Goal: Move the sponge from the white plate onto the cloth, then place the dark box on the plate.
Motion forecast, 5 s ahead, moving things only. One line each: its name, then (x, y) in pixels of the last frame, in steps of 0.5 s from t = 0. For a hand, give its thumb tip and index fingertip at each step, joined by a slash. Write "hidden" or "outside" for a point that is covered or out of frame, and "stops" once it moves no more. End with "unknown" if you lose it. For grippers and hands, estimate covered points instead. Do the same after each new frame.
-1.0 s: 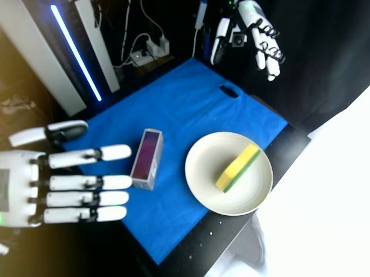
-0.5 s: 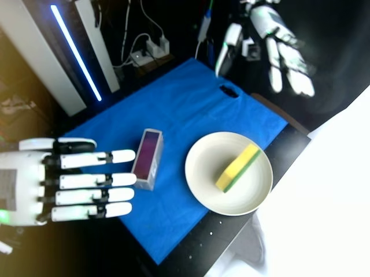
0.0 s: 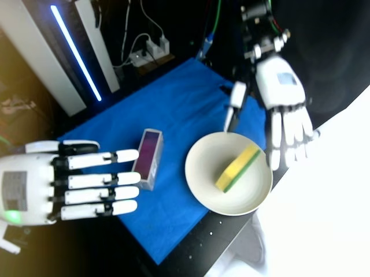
yellow and green sponge: (238, 168) (237, 167) (228, 151) (207, 92) (200, 87) (196, 95) stops
dark purple box: (147, 159) (147, 159) (147, 159) (147, 159) (147, 159) (147, 159) (148, 159) (148, 159) (149, 159) (186, 148) (223, 137)
left robot hand: (99, 147)/(138, 154) (99, 146)/(139, 154) (100, 147)/(139, 152) (102, 147)/(141, 150) (99, 138)/(142, 145) (95, 128)/(142, 139) (105, 136)/(149, 145) (119, 148)/(157, 155) (133, 160)/(165, 164) (169, 154)/(204, 157) (206, 148)/(242, 151)
right robot hand: (227, 132)/(274, 169) (236, 144)/(257, 172) (235, 136)/(253, 145) (215, 79)/(220, 87) (200, 71)/(209, 88) (187, 76)/(202, 103) (181, 71)/(201, 99) (177, 65)/(200, 90) (172, 58)/(200, 81) (173, 60)/(199, 80) (173, 61)/(199, 78)

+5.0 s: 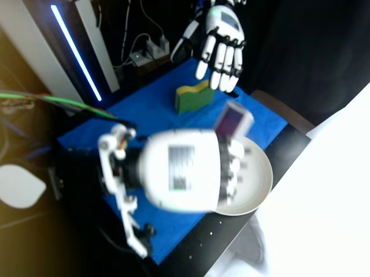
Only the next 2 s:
dark purple box: (223, 137) (227, 157) (227, 160) stops
left robot hand: (206, 148)/(242, 151) (213, 155)/(256, 165) (212, 142)/(283, 156) (164, 119)/(241, 132) (81, 90)/(86, 103)
right robot hand: (173, 61)/(199, 78) (169, 67)/(191, 86) (169, 69)/(190, 89) (176, 56)/(219, 73) (188, 18)/(260, 55)

